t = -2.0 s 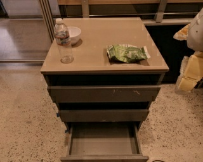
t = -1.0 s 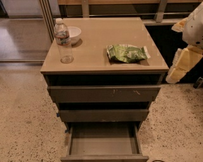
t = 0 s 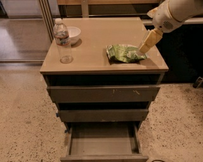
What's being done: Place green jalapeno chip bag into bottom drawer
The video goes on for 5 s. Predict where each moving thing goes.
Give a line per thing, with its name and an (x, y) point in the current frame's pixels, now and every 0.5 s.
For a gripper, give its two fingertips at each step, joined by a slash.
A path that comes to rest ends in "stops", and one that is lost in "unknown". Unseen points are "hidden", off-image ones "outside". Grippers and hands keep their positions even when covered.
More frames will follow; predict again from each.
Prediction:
green jalapeno chip bag: (127, 53) (127, 53) (127, 53) (127, 53) (127, 53) (127, 53) (127, 53) (126, 54) (125, 56) (127, 65) (136, 98)
robot gripper: (140, 54)/(147, 14) (141, 59)/(148, 19) (138, 61)/(146, 28) (135, 61)/(142, 36) (134, 63)/(140, 42) (134, 65)/(139, 45) (134, 64)/(137, 49) (135, 58)/(137, 54) (134, 59)/(137, 55) (140, 67)/(142, 62) (147, 84)/(147, 80)

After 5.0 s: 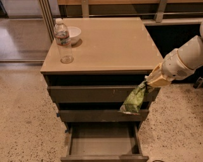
green jalapeno chip bag: (136, 98) (134, 105) (130, 114) (126, 124) (124, 131) (123, 135) (120, 139) (117, 142) (116, 142) (112, 141) (108, 140)
robot gripper: (147, 84)/(147, 80) (143, 90)/(143, 87) (138, 102)/(138, 98) (135, 113)/(135, 110) (133, 120)/(133, 117) (131, 125)/(131, 122) (127, 131)/(127, 128) (124, 133)/(123, 131) (122, 134)/(122, 132) (118, 134)/(118, 131) (114, 133)/(114, 131)

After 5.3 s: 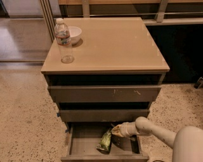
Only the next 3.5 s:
robot gripper: (112, 133)/(112, 130) (111, 134)/(111, 132) (110, 135)/(110, 133) (111, 137)/(112, 135) (113, 139)/(113, 136) (113, 139)/(114, 136) (113, 139)/(114, 136) (112, 149)/(116, 129)

